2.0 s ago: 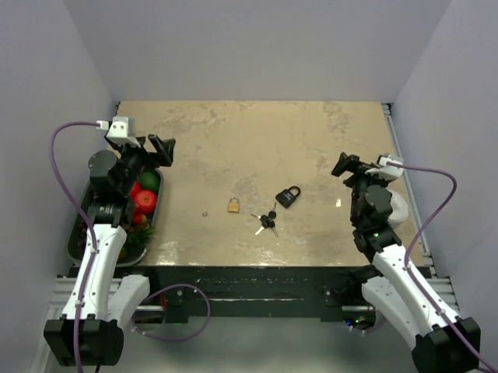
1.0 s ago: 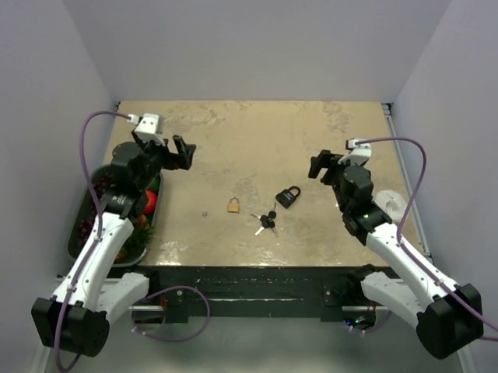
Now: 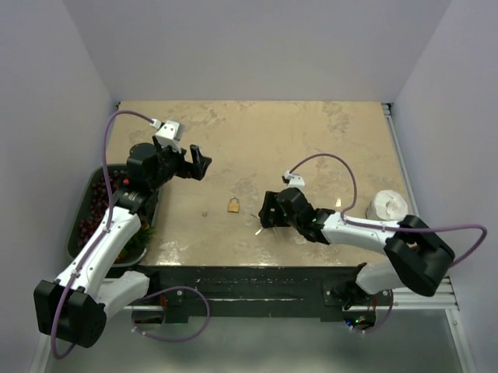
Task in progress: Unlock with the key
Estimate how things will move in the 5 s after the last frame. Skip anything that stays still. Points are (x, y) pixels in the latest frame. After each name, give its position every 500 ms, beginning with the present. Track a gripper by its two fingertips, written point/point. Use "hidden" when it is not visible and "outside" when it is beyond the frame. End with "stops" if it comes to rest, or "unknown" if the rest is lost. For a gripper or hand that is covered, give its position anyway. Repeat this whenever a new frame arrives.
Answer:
bunch of black-headed keys: (267, 221) (267, 221) (267, 221) (267, 221) (266, 220) (263, 213) (259, 207) (257, 202) (258, 203) (257, 207) (254, 209)
robot's left gripper: (186, 151)/(210, 159) (186, 150)/(210, 158) (185, 150)/(209, 158) (184, 151)/(209, 158) (184, 151)/(209, 158) (197, 156)/(219, 163) (227, 185)/(243, 185) (246, 189)/(259, 188) (255, 193)/(262, 192) (262, 195)/(263, 195) (260, 198)/(260, 198)
robot's right gripper: (260, 214)/(280, 214) (258, 212)/(277, 212) (263, 211)/(280, 210) (267, 212)/(277, 211) (268, 212)/(274, 211) (257, 200)/(263, 199) (251, 197)/(257, 196) (251, 195)/(257, 193) (254, 196)/(260, 194) (255, 200)/(261, 198) (252, 203)/(260, 200)

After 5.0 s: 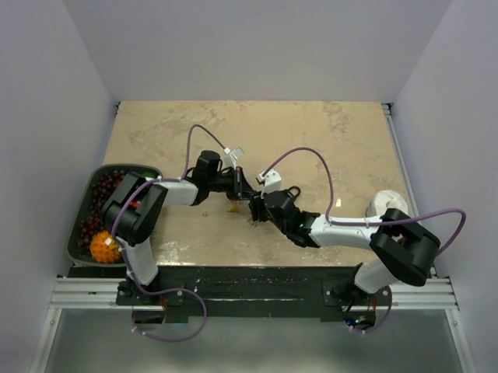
black padlock: (288, 197) (288, 197) (288, 197) (288, 197) (288, 197) (288, 197) (288, 197) (288, 197) (287, 196) (281, 191) (256, 177)
bunch of black-headed keys: (254, 209) (250, 192) (251, 198) (250, 197) (250, 194) (267, 191) (301, 181) (323, 180) (327, 181) (325, 184) (316, 191)
robot's left gripper: (259, 197)/(259, 197) (250, 184)/(250, 184) (252, 179)/(252, 179) (251, 180)/(251, 180) (251, 180)/(251, 180) (243, 164)/(253, 173) (257, 179)/(272, 193) (279, 182)/(294, 198) (281, 190)/(293, 205) (273, 184)/(284, 195) (247, 175)/(260, 182)
robot's right gripper: (249, 204)/(260, 200) (253, 181)/(270, 174) (253, 191)/(260, 182) (245, 197)/(249, 190) (248, 189)/(250, 186) (266, 181)/(266, 181) (310, 176)/(310, 176) (328, 173)/(329, 173) (330, 174)/(330, 174) (329, 176)/(329, 176) (319, 184)/(319, 184)

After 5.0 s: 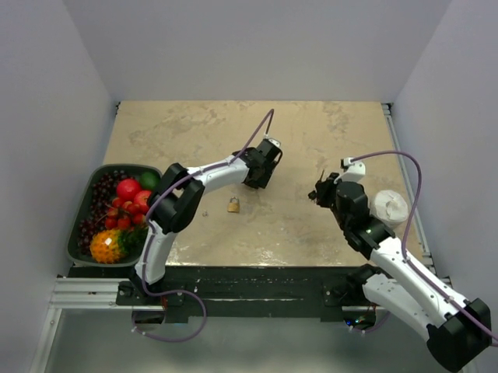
bunch of black-headed keys: (316, 191) (309, 197) (307, 197) (307, 197) (305, 198) (298, 198) (289, 198) (277, 197) (276, 197) (274, 199) (272, 200)
robot's left gripper: (247, 175)/(260, 182) (246, 176)/(259, 181) (244, 180)/(263, 187) (244, 186)/(262, 192) (246, 186)/(263, 193) (246, 170)/(266, 178) (245, 162)/(264, 169) (254, 171)/(271, 175) (263, 180)/(280, 182) (267, 184)/(281, 184) (279, 186)/(280, 186)
robot's right gripper: (319, 184)/(319, 184) (310, 192)/(310, 192) (309, 191)/(309, 191) (309, 191)/(309, 191) (309, 192)/(309, 192) (303, 192)/(304, 192) (285, 195)/(285, 195) (275, 191)/(275, 191) (276, 192)/(277, 192) (276, 193)/(276, 193) (274, 196)/(274, 196)

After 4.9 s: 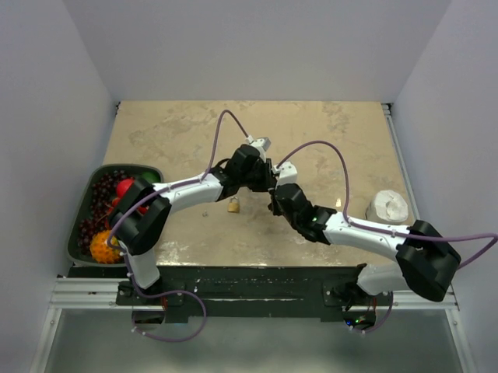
bunch of black-headed keys: (272, 200) (270, 199) (264, 198) (260, 200) (259, 203) (258, 204) (257, 204) (258, 203) (274, 196) (290, 188) (298, 189)
robot's left gripper: (275, 186)/(279, 186) (280, 186)/(281, 186) (261, 188)/(262, 188) (267, 186)/(267, 186) (267, 188)/(267, 188) (267, 188)/(267, 188) (267, 188)/(267, 188) (267, 187)/(267, 190) (249, 163)/(263, 174) (244, 173)/(261, 177) (245, 173)/(268, 178)
robot's right gripper: (273, 196)/(273, 196) (270, 196)/(281, 193) (273, 186)/(290, 180) (261, 200)/(267, 189) (259, 200)/(261, 190) (254, 204)/(253, 198) (253, 203)/(253, 199) (252, 200)/(252, 200) (263, 187)/(263, 187) (291, 181)/(291, 181) (298, 183)/(298, 183)

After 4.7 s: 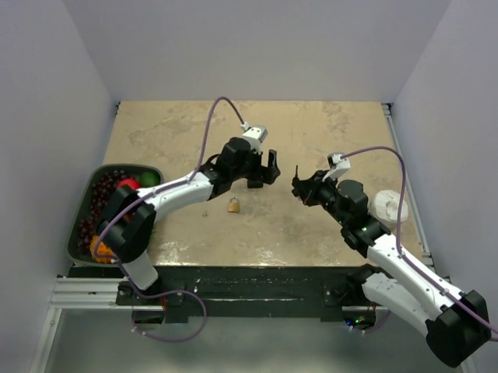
black padlock: (255, 177) (255, 177) (255, 177) (254, 177) (253, 179) (250, 180) (246, 177) stops
bunch of black-headed keys: (296, 187) (300, 191) (302, 194) (301, 195) (297, 197) (277, 202) (250, 208) (245, 209) (248, 207) stops
robot's left gripper: (255, 164)/(278, 172) (244, 171)/(266, 175) (243, 175)/(263, 179) (244, 176)/(263, 180) (250, 177)/(264, 180) (243, 185)/(256, 183) (240, 181)/(253, 177) stops
robot's right gripper: (295, 182)/(295, 182) (301, 184)/(301, 184) (301, 190)/(301, 190) (300, 190)/(300, 190) (298, 191)/(298, 191) (270, 208)/(270, 208) (247, 203)/(247, 203) (242, 208)/(243, 208) (245, 204)/(245, 204) (247, 202)/(247, 202) (247, 200)/(247, 200)

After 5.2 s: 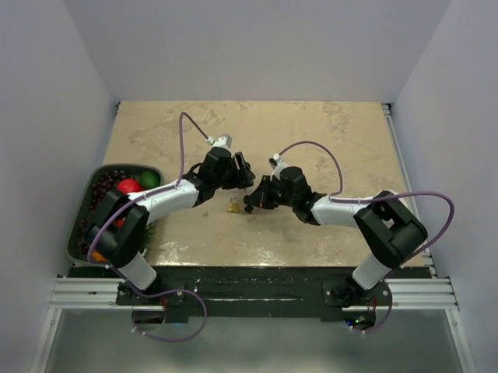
black padlock: (246, 176) (247, 173) (247, 171) (248, 170) (251, 169) (253, 164) (256, 158) (257, 157) (259, 159) (256, 164) (254, 171)
bunch of black-headed keys: (248, 204) (248, 202) (248, 199) (249, 196) (251, 193) (254, 190) (257, 186) (259, 186) (263, 188) (261, 191) (253, 197)
robot's left gripper: (240, 179)/(254, 175) (240, 176)/(254, 174) (240, 173)/(255, 171) (240, 171)/(255, 169) (244, 173)/(259, 171) (246, 170)/(261, 170) (253, 162)/(266, 164) (256, 160)/(268, 164) (256, 163)/(269, 166) (249, 171)/(263, 172) (248, 169)/(259, 172)
robot's right gripper: (246, 200)/(246, 200) (246, 198)/(246, 198) (246, 194)/(246, 194) (247, 192)/(247, 192) (250, 186)/(250, 186) (251, 185)/(251, 185) (255, 179)/(255, 179) (257, 177)/(257, 177) (260, 180)/(261, 180) (268, 174)/(273, 173) (267, 164)/(281, 159)

